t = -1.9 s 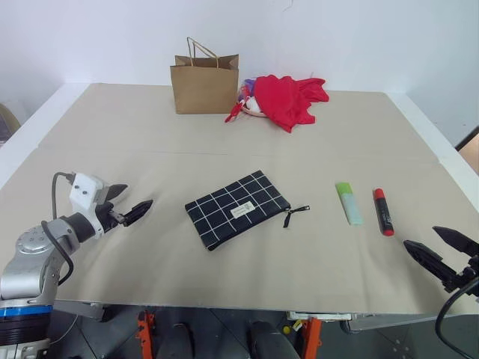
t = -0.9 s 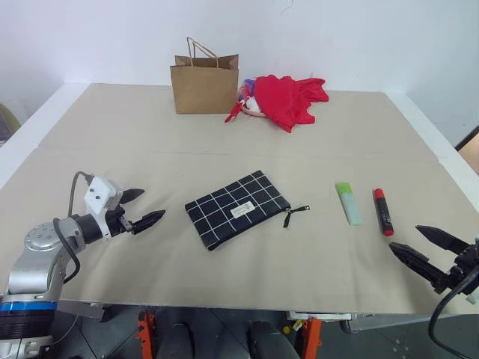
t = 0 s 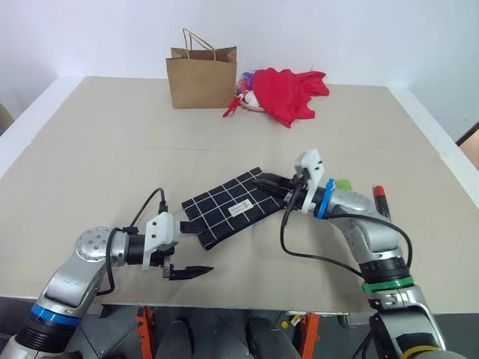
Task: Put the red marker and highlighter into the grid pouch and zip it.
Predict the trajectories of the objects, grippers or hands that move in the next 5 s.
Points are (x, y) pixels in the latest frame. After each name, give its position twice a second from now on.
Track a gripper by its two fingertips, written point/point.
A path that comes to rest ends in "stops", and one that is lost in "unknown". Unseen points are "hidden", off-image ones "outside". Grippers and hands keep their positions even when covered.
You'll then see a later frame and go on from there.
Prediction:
black grid pouch: (235, 207) (234, 207) (232, 207) (230, 205) (230, 199) (230, 196) (231, 190) (234, 192) (238, 194) (239, 194) (243, 195)
left gripper: (207, 229)/(214, 268) (220, 235)/(219, 275) (217, 219)/(217, 258) (213, 211)/(216, 245) (220, 202)/(223, 233) (220, 211)/(222, 221) (222, 202)/(223, 206) (224, 200)/(224, 205) (227, 200)/(227, 205) (228, 200)/(228, 204) (231, 200)/(231, 204)
right gripper: (251, 182)/(255, 176) (250, 188)/(253, 186) (249, 192)/(250, 190) (247, 190)/(249, 188) (247, 191)/(249, 188) (249, 189)/(250, 186) (258, 178)/(270, 163) (282, 207)/(301, 185) (290, 208)/(301, 197) (288, 204)/(292, 201) (266, 203)/(268, 200)

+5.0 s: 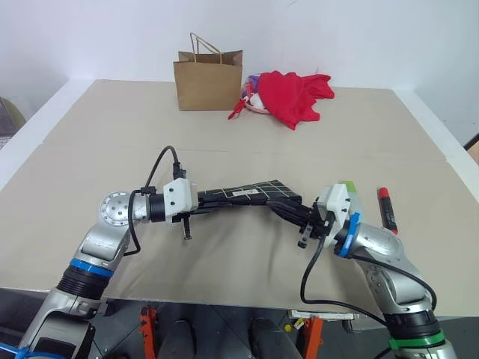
black grid pouch: (243, 195) (247, 195) (251, 195) (252, 195) (252, 195) (252, 196) (253, 197) (255, 200) (258, 204) (258, 202) (254, 196)
green highlighter: (352, 202) (352, 202) (352, 202) (352, 202) (352, 202) (349, 201) (342, 204) (329, 211) (316, 218) (310, 219) (308, 214)
red-capped black marker: (388, 212) (388, 212) (388, 212) (388, 212) (389, 212) (398, 213) (401, 214) hidden hidden hidden hidden
left gripper: (231, 200)/(231, 204) (234, 199)/(234, 203) (239, 198)/(239, 203) (239, 198)/(239, 203) (239, 198)/(239, 203) (239, 198)/(239, 203) (239, 199)/(239, 204) (241, 201)/(241, 206) (243, 203)/(243, 208) stops
right gripper: (266, 203)/(268, 200) (234, 202)/(236, 199) (219, 200)/(221, 197) (294, 192)/(314, 187) (340, 191)/(370, 187) (340, 202)/(359, 200) (336, 210)/(349, 207) (327, 218)/(338, 210) (318, 227)/(326, 213) (314, 228)/(320, 213) (311, 223)/(316, 209)

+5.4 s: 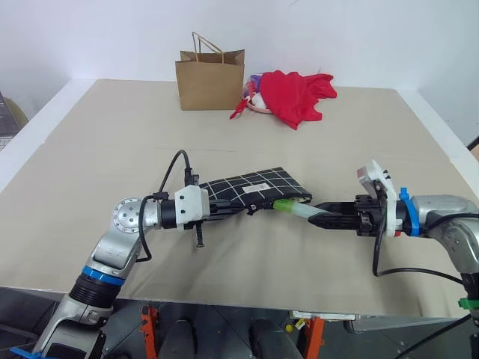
black grid pouch: (251, 191) (256, 198) (257, 201) (258, 204) (259, 206) (257, 205) (257, 205) (259, 205) (261, 206) stops
green highlighter: (305, 211) (311, 209) (299, 208) (284, 207) hidden hidden hidden hidden hidden hidden hidden
red-capped black marker: (392, 213) hidden hidden hidden (389, 212) (389, 212) (389, 212) (362, 215) (335, 218) (314, 221) (297, 212)
right gripper: (308, 219)/(313, 206) (312, 216)/(318, 204) (311, 222)/(316, 205) (309, 230)/(313, 207) (324, 220)/(334, 198) (379, 206)/(414, 223) (374, 221)/(393, 218) (360, 226)/(373, 218) (346, 231)/(354, 219) (335, 233)/(338, 219) (318, 225)/(321, 212)

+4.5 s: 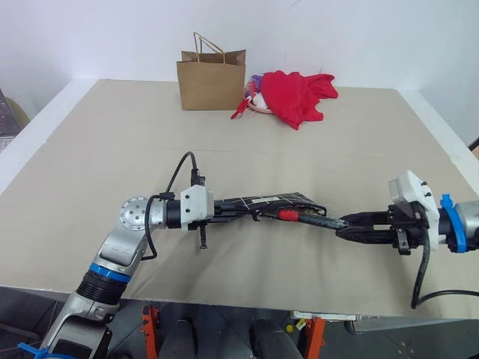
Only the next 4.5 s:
red-capped black marker: (314, 221) (297, 212) (281, 203) hidden hidden hidden hidden hidden hidden hidden
left gripper: (251, 209)/(251, 212) (252, 209)/(252, 213) (254, 210)/(254, 214) (254, 211)/(254, 214) (254, 211)/(254, 215) (253, 211)/(253, 215) (252, 211)/(252, 215) (250, 212)/(250, 216) (247, 215)/(247, 219) (237, 209)/(239, 224)
right gripper: (335, 233)/(338, 219) (318, 225)/(321, 212) (300, 216)/(303, 204) (295, 243)/(292, 215) (290, 268)/(283, 224) (272, 245)/(268, 220) (254, 223)/(254, 216) (279, 221)/(279, 217) (326, 226)/(326, 222) (343, 214)/(347, 206)

